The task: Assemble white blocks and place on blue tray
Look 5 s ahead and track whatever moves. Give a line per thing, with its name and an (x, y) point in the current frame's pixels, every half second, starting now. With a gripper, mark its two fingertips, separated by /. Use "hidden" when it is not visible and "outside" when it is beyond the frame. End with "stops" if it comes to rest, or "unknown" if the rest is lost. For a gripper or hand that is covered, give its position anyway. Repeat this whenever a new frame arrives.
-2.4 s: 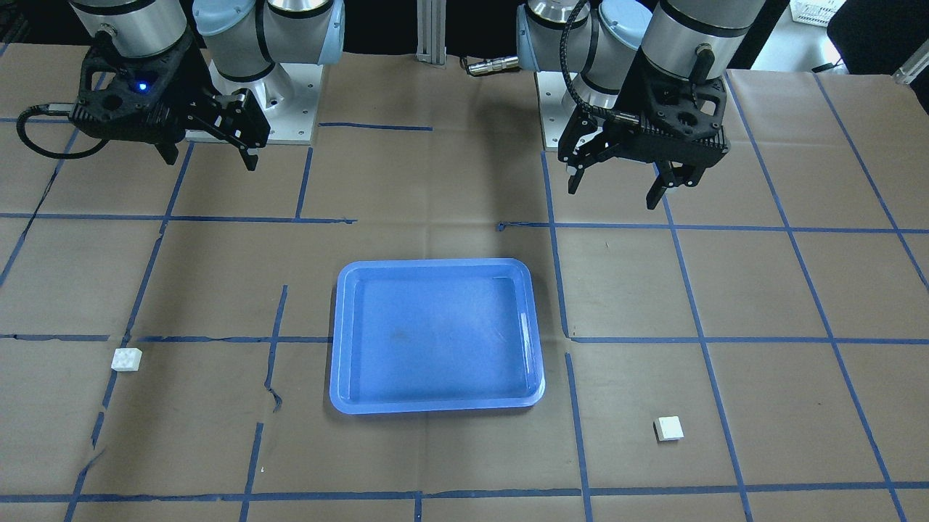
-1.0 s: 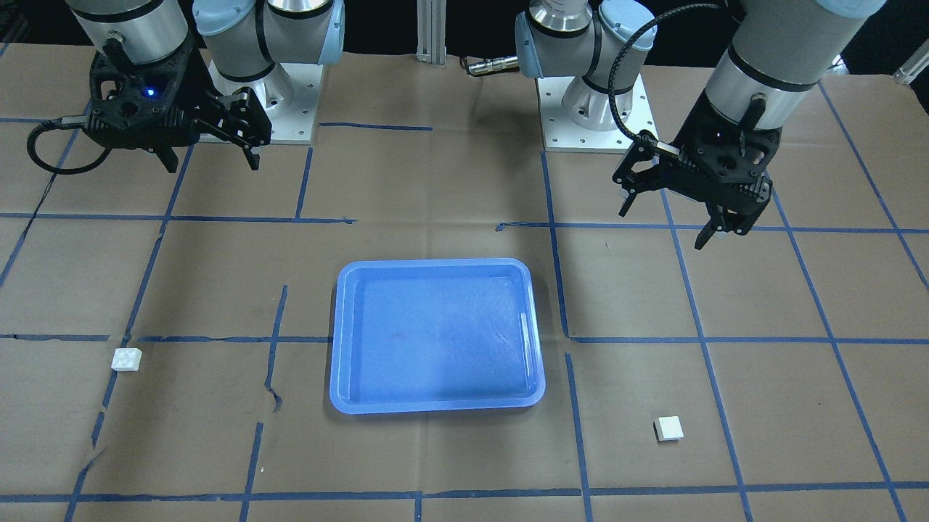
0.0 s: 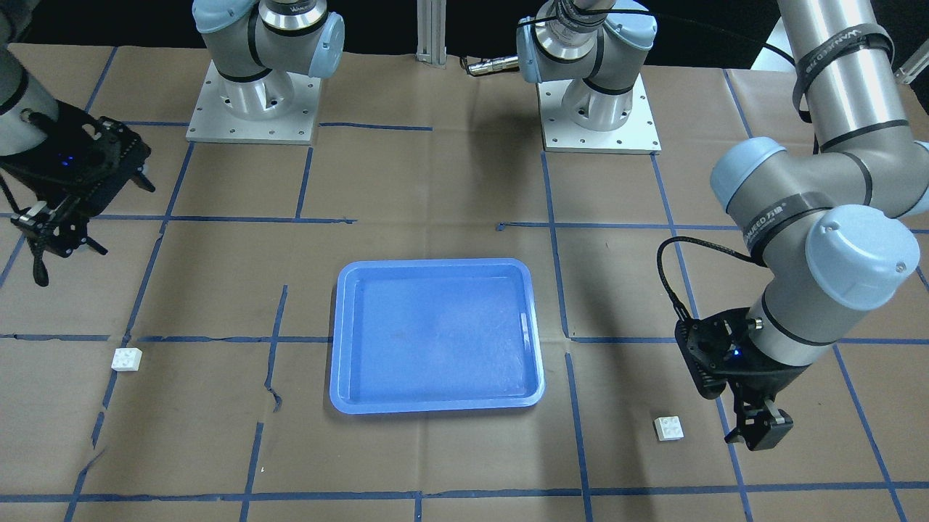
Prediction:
white block: (668, 428) (668, 428) (668, 428) (668, 428) (668, 428) (668, 428) (668, 428) (668, 428) (668, 428) (654, 409) (619, 388)
robot's left gripper: (730, 436)/(701, 374) (714, 481)/(699, 420) (705, 489)/(692, 428) (691, 482)/(680, 424) (685, 468)/(674, 411) (684, 461)/(673, 404) (678, 461)/(668, 404) (671, 458)/(661, 402) (669, 452)/(661, 408) (670, 436)/(666, 414) (606, 392)/(603, 369)
robot's right gripper: (151, 192)/(105, 248) (66, 235)/(35, 297) (35, 290)/(6, 355) (55, 327)/(30, 389) (88, 339)/(66, 397) (121, 338)/(104, 391) (123, 335)/(107, 386) (124, 331)/(109, 382) (124, 332)/(111, 379) (126, 340)/(116, 375) (125, 344)/(118, 372)

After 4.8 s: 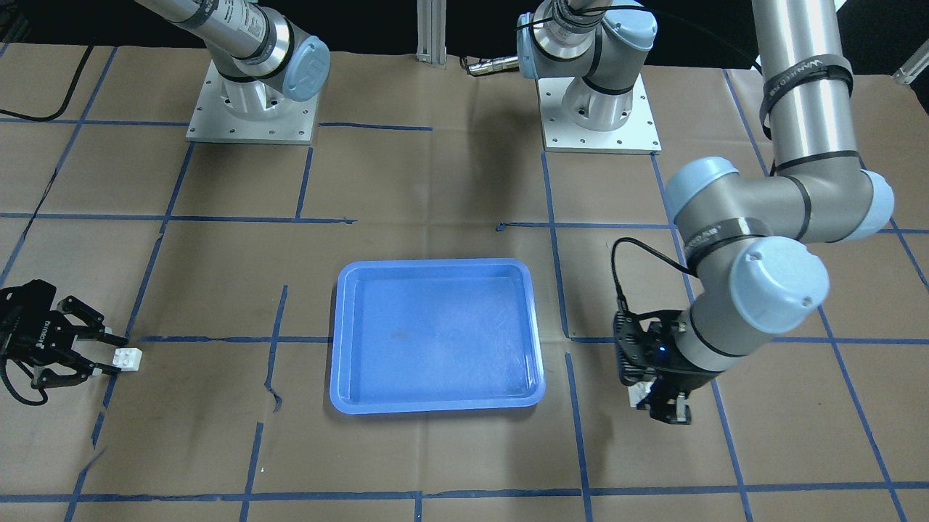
white block: (126, 360) (124, 356) (122, 352) (130, 345) (172, 329) (217, 316) (280, 323) (342, 331) (401, 338) (409, 345) (417, 351)
white block: (642, 393) (576, 378) (510, 364) (460, 353) stops
robot's left gripper: (641, 408)/(637, 385) (540, 372)/(538, 349) (473, 368)/(473, 347) (457, 360)/(457, 341) (459, 364)/(460, 326) (501, 340)/(497, 287) (584, 270)/(562, 215) (625, 208)/(579, 161) (658, 194)/(596, 161) (682, 192)/(614, 173) (689, 195)/(619, 182)
robot's right gripper: (125, 343)/(118, 373) (123, 349)/(118, 368) (108, 349)/(101, 369) (128, 334)/(121, 356) (183, 311)/(177, 332) (226, 303)/(223, 323) (276, 311)/(273, 331) (342, 321)/(338, 341) (400, 329)/(397, 349) (417, 340)/(414, 359) (418, 346)/(415, 366)

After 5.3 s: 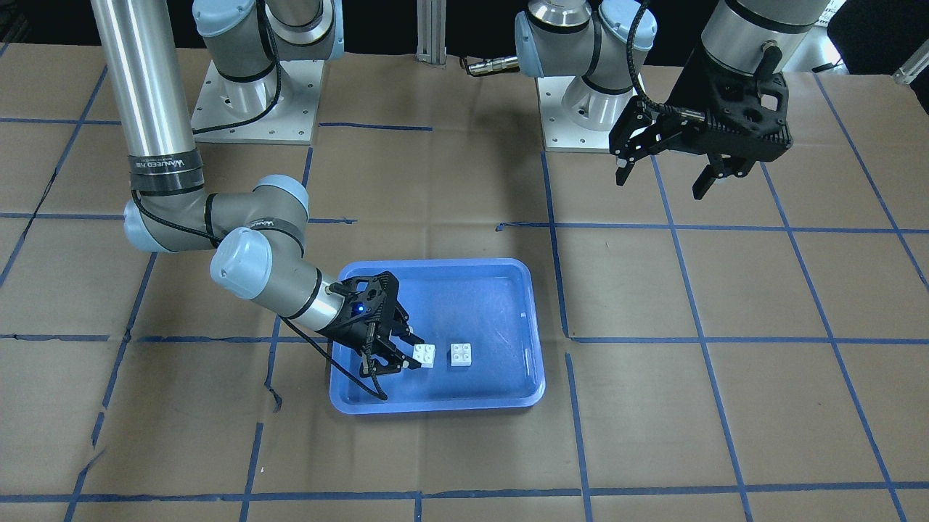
white block: (422, 355) (429, 354) (436, 353) stops
robot's right gripper: (423, 345)/(420, 364) (431, 345)/(429, 363) (436, 342)/(435, 360) (439, 340)/(437, 359) (438, 341)/(437, 359) (439, 341)/(437, 360) (439, 343)/(437, 362) (439, 344)/(437, 363) (440, 343)/(437, 363) (438, 329)/(432, 374) (435, 330)/(427, 379)

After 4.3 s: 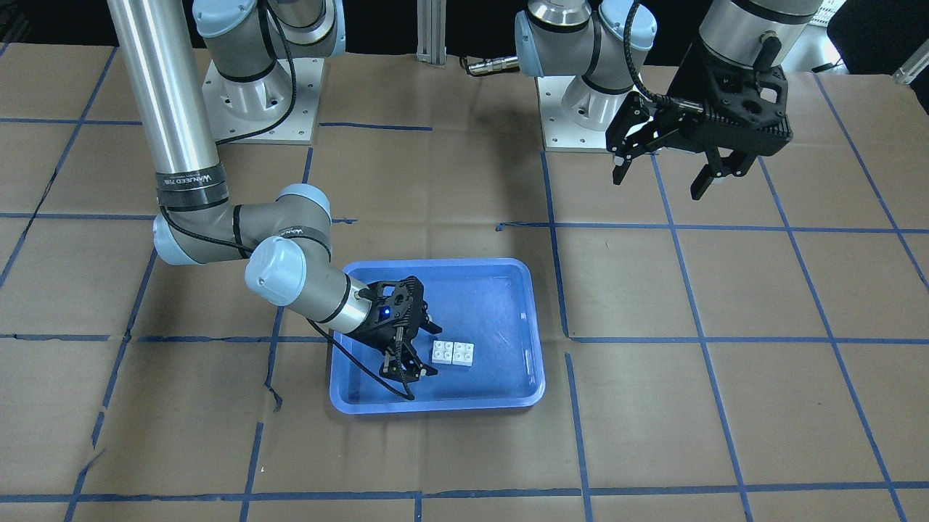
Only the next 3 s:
robot's right gripper: (439, 336)/(435, 368) (437, 327)/(430, 377) (425, 333)/(415, 383) (400, 320)/(384, 373) (334, 283)/(306, 339) (272, 224)/(217, 270) (234, 179)/(156, 188)

